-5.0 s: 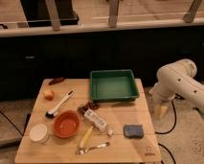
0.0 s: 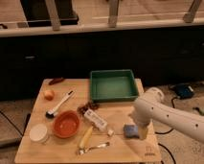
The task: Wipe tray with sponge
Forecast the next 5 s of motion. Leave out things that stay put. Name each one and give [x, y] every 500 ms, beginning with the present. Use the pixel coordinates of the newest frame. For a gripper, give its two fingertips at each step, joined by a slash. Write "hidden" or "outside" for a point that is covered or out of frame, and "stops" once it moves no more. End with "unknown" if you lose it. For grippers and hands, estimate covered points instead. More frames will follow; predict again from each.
blue sponge: [134, 131] [133, 131] [133, 130] [133, 130] [133, 129] [133, 128] [133, 128] [132, 127] [132, 127] stops
robot gripper: [142, 140]/[140, 131] [141, 139]/[139, 131] [140, 139]/[138, 130] [138, 138]/[137, 130] [137, 138]/[136, 129] [136, 137]/[135, 128] [134, 137]/[134, 128] [133, 136]/[133, 127] [132, 136]/[132, 126] [130, 135]/[131, 126] [129, 135]/[130, 125]

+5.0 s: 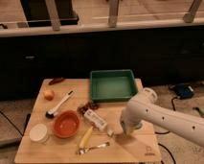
blue sponge: [132, 126] [131, 122] [130, 118] [129, 115] [129, 111] [128, 108] [127, 104] [126, 100] [125, 97] [124, 93] [124, 90]
robot gripper: [129, 135]/[130, 125] [128, 131]/[129, 121] [127, 127]/[128, 118] [126, 123]/[127, 114] [126, 119]/[127, 110] [125, 116]/[126, 107] [124, 112]/[125, 103] [123, 108]/[124, 99] [123, 104]/[124, 96] [122, 100]/[123, 92] [121, 96]/[122, 88]

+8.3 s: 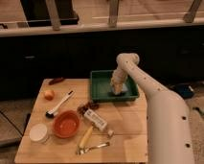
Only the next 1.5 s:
blue sponge: [120, 89] [123, 85] [118, 84] [113, 87]
robot gripper: [117, 94]/[118, 87] [121, 90]/[122, 83] [115, 90]/[116, 83] [111, 93]/[112, 86]

